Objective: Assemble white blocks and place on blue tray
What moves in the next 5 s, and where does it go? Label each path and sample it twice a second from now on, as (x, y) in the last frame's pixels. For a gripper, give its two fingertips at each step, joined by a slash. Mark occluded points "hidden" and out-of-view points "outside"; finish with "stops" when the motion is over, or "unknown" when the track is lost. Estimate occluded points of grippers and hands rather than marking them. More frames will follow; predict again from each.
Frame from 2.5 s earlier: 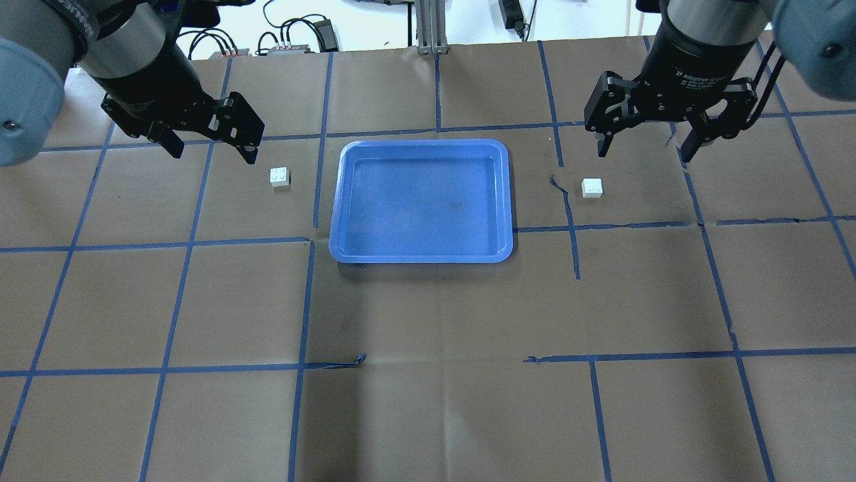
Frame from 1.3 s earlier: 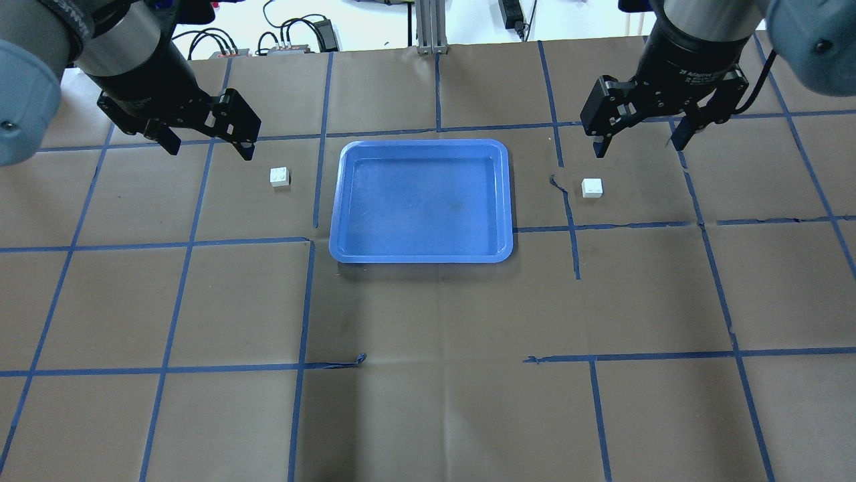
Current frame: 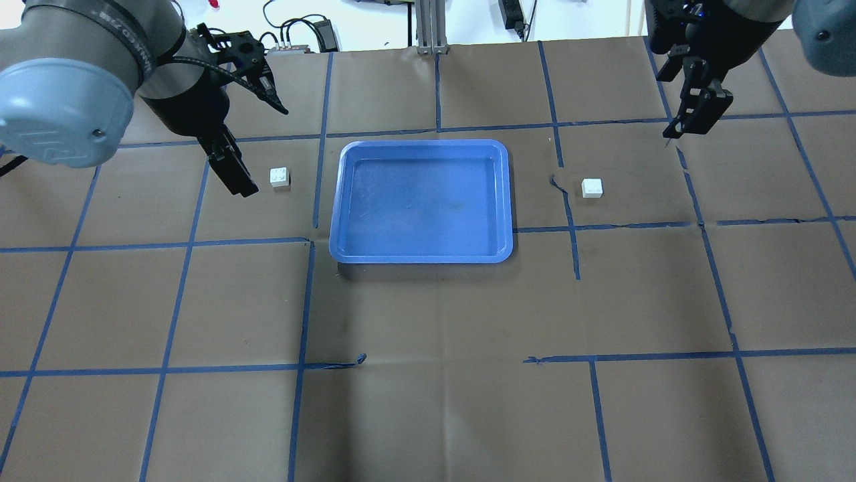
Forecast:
white block: (280, 177) (280, 177) (280, 177) (280, 177) (280, 177) (281, 174) (285, 165) (334, 158) (387, 189) (407, 204) (411, 210)
white block: (591, 187) (591, 187) (591, 187) (591, 187) (591, 187) (591, 187) (591, 187) (591, 187) (592, 190) (594, 181) (597, 166)
robot's left gripper: (229, 144)/(251, 189) (255, 132)/(257, 177) (267, 137)/(266, 177) (270, 148)/(269, 186) (276, 159)/(275, 195) (278, 164)/(278, 191) (276, 160)/(276, 175) (330, 154)/(331, 169) (388, 181)/(389, 197) (408, 205)/(408, 221) (409, 212)/(410, 228)
robot's right gripper: (668, 135)/(663, 82) (657, 141)/(640, 94) (637, 160)/(623, 118) (617, 184)/(607, 145) (606, 199)/(601, 161) (601, 209)/(596, 171) (599, 213)/(595, 176) (597, 211)/(594, 182) (596, 204)/(594, 187) (599, 188)/(598, 173) (605, 165)/(603, 150)

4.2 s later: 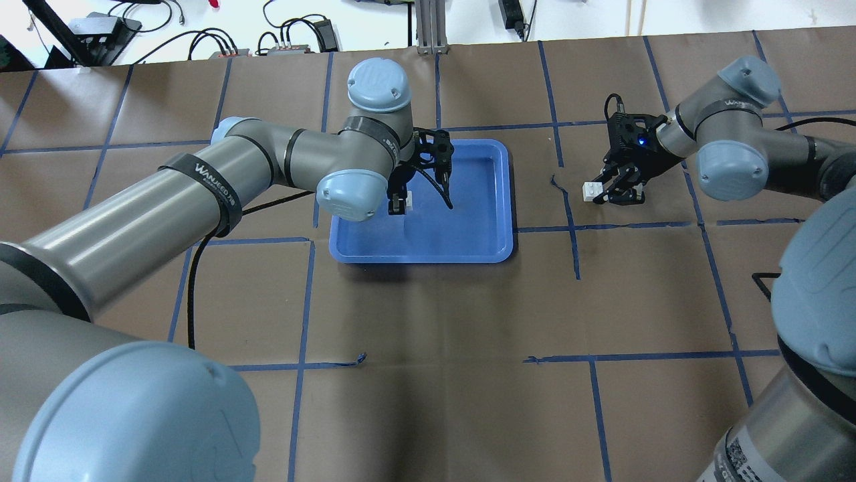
white block: (404, 199) (408, 206) (412, 213) stops
white block: (593, 191) (595, 176) (598, 160) (595, 149) (576, 151) (533, 157) (486, 167) (452, 186) (449, 197) (443, 205) (437, 211)
robot's left gripper: (398, 193)/(399, 208) (409, 209)/(410, 224) (410, 212)/(410, 227) (409, 210)/(411, 229) (404, 186)/(408, 218) (353, 162)/(360, 198) (294, 169)/(306, 208) (251, 154)/(286, 185) (232, 134)/(290, 147) (211, 134)/(279, 143) (204, 138)/(273, 147)
robot's right gripper: (596, 201)/(594, 185) (601, 179)/(600, 164) (605, 161)/(604, 145) (599, 159)/(596, 142) (582, 161)/(579, 144) (542, 168)/(540, 152) (484, 176)/(483, 160) (456, 196)/(456, 180) (453, 207)/(453, 191) (444, 218)/(444, 202) (441, 221)/(441, 206)

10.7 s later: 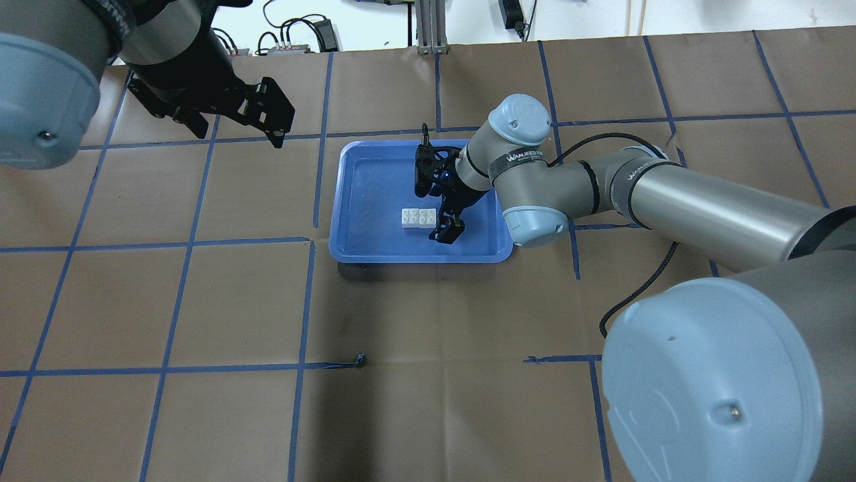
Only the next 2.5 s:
robot's right gripper: (433, 236)/(433, 196) (440, 221)/(441, 181) (476, 193)/(492, 155) (522, 165)/(564, 138) (581, 136)/(643, 125) (587, 126)/(661, 130)

